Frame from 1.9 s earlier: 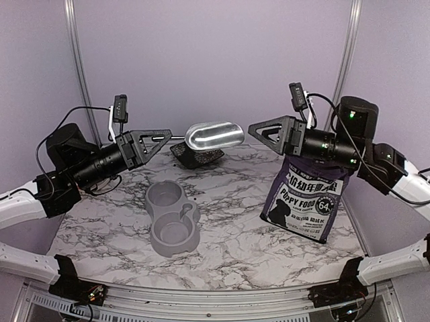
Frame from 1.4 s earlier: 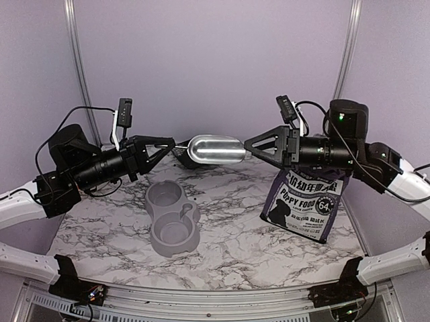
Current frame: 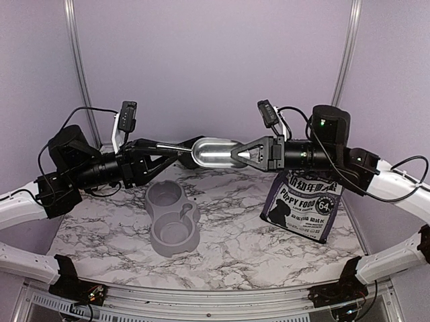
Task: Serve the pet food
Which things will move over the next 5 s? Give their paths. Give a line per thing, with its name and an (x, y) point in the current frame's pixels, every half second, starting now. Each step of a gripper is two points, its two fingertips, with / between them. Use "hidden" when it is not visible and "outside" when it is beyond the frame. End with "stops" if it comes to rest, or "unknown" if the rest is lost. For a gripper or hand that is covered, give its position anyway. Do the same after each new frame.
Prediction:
metal scoop: (214, 152) (220, 159) (222, 165) (223, 165) (224, 165) (224, 165) (224, 165) (224, 165) (224, 166) (224, 167) (220, 172)
robot's left gripper: (177, 149)/(177, 155) (182, 163)/(180, 172) (190, 165)/(190, 170) (190, 165)/(190, 168) (191, 173)/(192, 176) (191, 173)/(192, 176) (191, 170)/(192, 172) (192, 169)/(193, 170) (193, 169)/(194, 170) (194, 170)/(194, 170) (192, 179)/(193, 179)
robot's right gripper: (232, 154)/(232, 154) (240, 158)/(240, 158) (238, 161)/(238, 161) (239, 163)/(239, 162) (240, 160)/(241, 160) (241, 161)/(241, 160) (240, 162)/(241, 162) (240, 162)/(241, 161) (240, 162)/(241, 162) (240, 163)/(241, 163) (240, 164)/(250, 161)

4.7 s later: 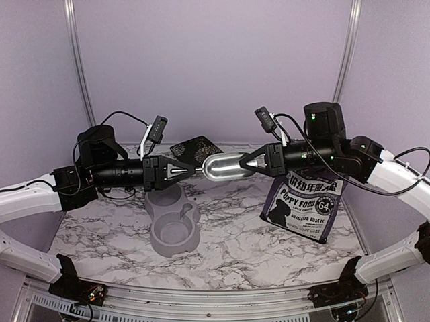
metal scoop: (224, 167) (218, 174) (211, 181) (205, 189) (209, 197) (211, 202) (211, 205) (212, 207) stops
purple puppy food bag: (308, 191) (308, 191) (308, 191) (308, 190) (308, 190) (300, 188) (290, 184) (298, 181) (319, 181) (324, 182) (325, 182)
robot's left gripper: (194, 171)/(195, 171) (187, 182)/(188, 183) (180, 183)/(181, 184) (180, 189)/(182, 190) (185, 196)/(186, 197) (188, 201)/(189, 201) (189, 204)/(190, 204) (187, 204)/(188, 205) (190, 208)/(191, 209) stops
robot's right gripper: (241, 164)/(241, 163) (246, 159)/(261, 155) (294, 115)/(316, 113) (325, 143)/(344, 139) (320, 154)/(334, 152) (324, 147)/(324, 147) (304, 142)/(304, 142) (320, 137)/(320, 137) (338, 131)/(343, 133) (330, 122)/(343, 128) (357, 133)/(375, 142)

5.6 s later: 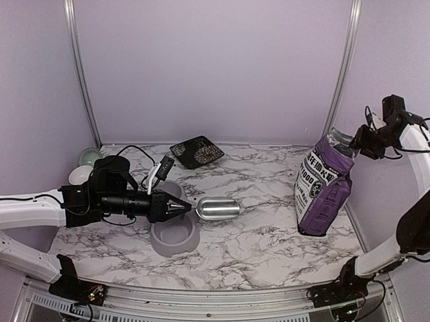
metal scoop: (213, 209) (212, 209) (212, 209) (210, 211) (205, 214) (193, 213) (176, 215) (162, 216) (155, 211) (165, 208) (177, 219)
purple puppy food bag: (325, 182) (324, 183) (324, 183) (320, 183) (313, 182) (305, 184) (300, 184) (284, 189) (264, 199) (258, 211) (255, 220)
grey double pet bowl: (173, 219) (173, 219) (173, 219) (173, 219) (172, 219) (168, 219) (156, 221) (148, 221) (144, 220) stops
robot's left gripper: (189, 207)/(190, 208) (189, 209)/(191, 209) (189, 208)/(191, 209) (187, 208)/(189, 209) (190, 213)/(193, 213) (183, 211)/(186, 211) (165, 216)/(167, 216) (144, 222)/(147, 222) (138, 209)/(141, 209) (142, 207)/(144, 207) (156, 220)/(158, 220)
robot's right gripper: (350, 145)/(359, 151) (352, 147)/(353, 148) (351, 147)/(351, 147) (345, 146)/(345, 146) (328, 142)/(328, 142) (323, 141)/(323, 141) (316, 141)/(316, 141) (279, 146)/(279, 146) (236, 172)/(236, 172) (222, 198)/(222, 198) (222, 206)/(222, 206)

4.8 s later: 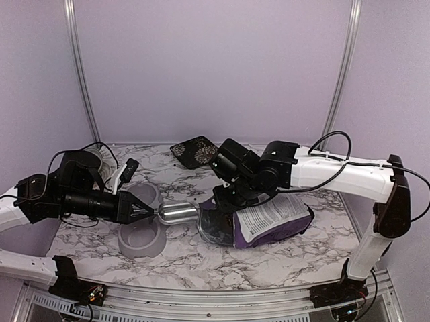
metal scoop: (174, 213) (181, 226) (182, 232) (183, 235) (189, 239) (197, 239) (204, 238) (213, 235) (215, 234) (219, 235) (219, 235)
robot's left gripper: (150, 213)/(152, 213) (159, 225)/(160, 225) (159, 232)/(161, 232) (159, 235)/(161, 235) (168, 239)/(170, 240) (178, 240)/(179, 240) (185, 238)/(187, 238) (193, 238)/(196, 238) (197, 239)/(200, 239) (202, 239)/(205, 239) (202, 240)/(204, 240)
robot's right gripper: (222, 206)/(222, 206) (220, 211)/(220, 211) (215, 223)/(215, 223) (215, 222)/(215, 222) (221, 217)/(221, 217) stops

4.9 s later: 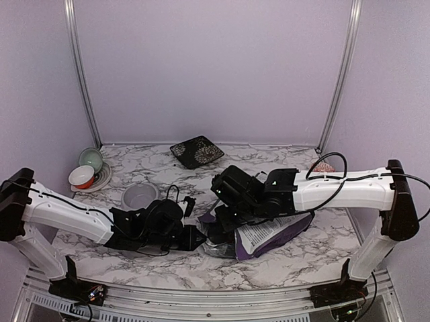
metal scoop: (219, 235) (220, 236) (220, 238) (218, 239) (217, 239) (215, 240) (214, 241) (215, 235) (218, 227) (221, 215) (225, 202)
purple puppy food bag: (256, 225) (256, 225) (256, 225) (256, 226) (255, 226) (255, 227) (255, 227) (255, 226) (257, 222) (260, 213) (264, 203)
robot's left gripper: (202, 239)/(205, 239) (205, 243)/(207, 242) (204, 244)/(206, 244) (200, 246)/(202, 245) (201, 248)/(203, 247) (199, 249)/(201, 249) (198, 251)/(199, 250) (200, 241)/(202, 241) (201, 229)/(203, 229) (200, 217)/(203, 217) (203, 207)/(206, 207)
robot's right gripper: (224, 218)/(224, 218) (224, 218)/(224, 218) (225, 216)/(225, 216) (225, 217)/(225, 217) (222, 220)/(222, 220) (221, 224)/(221, 224) (221, 223)/(221, 223) (222, 220)/(222, 220) (224, 211)/(224, 211) (230, 189)/(230, 189) (240, 176)/(240, 176)

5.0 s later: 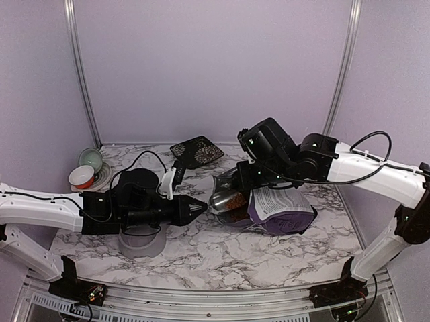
metal scoop: (225, 201) (234, 183) (242, 179) (233, 174) (200, 181) (164, 189) (147, 185) (140, 188) (133, 192) (130, 196) (130, 201)
purple puppy food bag: (264, 203) (265, 199) (263, 200) (263, 201) (252, 206) (241, 211) (250, 210) (267, 217) stops
robot's left gripper: (203, 206)/(206, 206) (211, 191)/(213, 190) (217, 185)/(218, 185) (211, 180)/(212, 180) (167, 190)/(168, 190) (139, 196)/(141, 196) (127, 193)/(129, 192) (123, 194)/(125, 194) (116, 198)/(118, 197) (113, 200)/(115, 199) (115, 204)/(117, 203)
robot's right gripper: (240, 176)/(240, 176) (247, 168)/(247, 168) (258, 157)/(258, 157) (262, 152)/(262, 152) (232, 177)/(232, 177) (215, 182)/(215, 182) (235, 179)/(235, 179) (247, 197)/(247, 197) stops

